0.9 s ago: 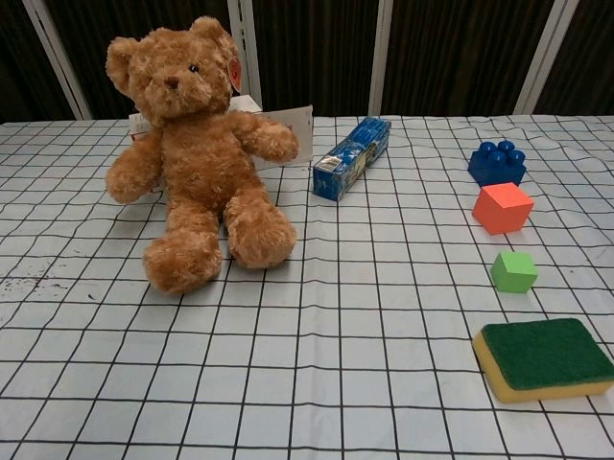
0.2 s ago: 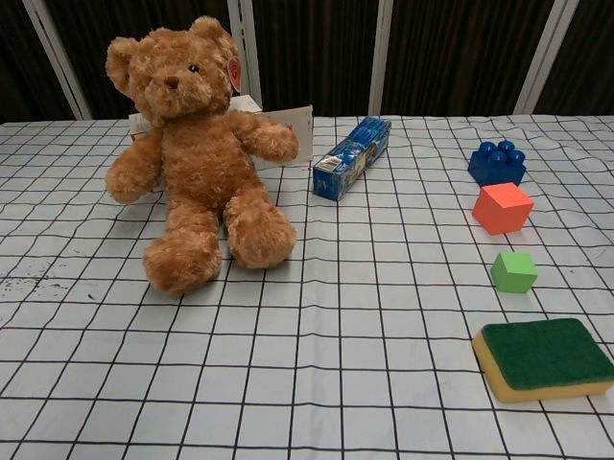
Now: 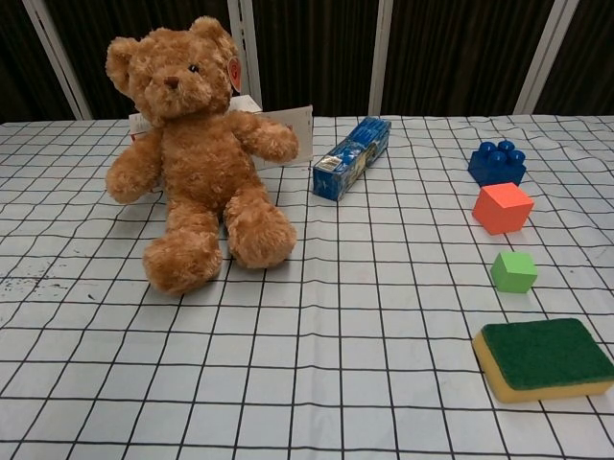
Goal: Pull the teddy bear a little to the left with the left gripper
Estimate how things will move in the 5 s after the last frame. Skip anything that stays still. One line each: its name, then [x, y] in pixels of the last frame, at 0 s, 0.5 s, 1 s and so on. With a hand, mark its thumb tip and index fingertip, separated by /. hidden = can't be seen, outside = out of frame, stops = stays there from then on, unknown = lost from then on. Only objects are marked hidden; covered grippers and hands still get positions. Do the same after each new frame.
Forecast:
brown teddy bear: [199, 158] [199, 158] [199, 158] [199, 158] [199, 158] [200, 158] [200, 156] [188, 157] stops
five-fingered robot hand with orange thumb: outside outside [59, 177]/[62, 134] [102, 197]/[99, 160] [132, 197]/[126, 163] [138, 190]/[132, 162] [124, 167]/[118, 144] [113, 170]/[107, 146] [106, 167]/[99, 143] [105, 164]/[98, 140] [109, 160]/[103, 136]

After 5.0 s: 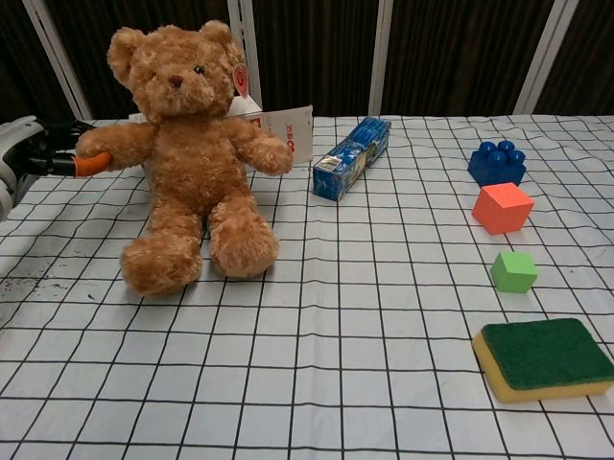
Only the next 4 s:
brown teddy bear: [186, 159] [169, 163] [187, 159] [168, 164] [173, 164] [180, 162] [169, 165] stops
five-fingered robot hand with orange thumb: [110, 156]/[104, 133] [94, 178]/[90, 152] [111, 153]/[106, 128] [92, 170]/[87, 143] [105, 174]/[99, 148] [121, 178]/[111, 148] [107, 177]/[103, 143] [52, 155]/[25, 88] outside

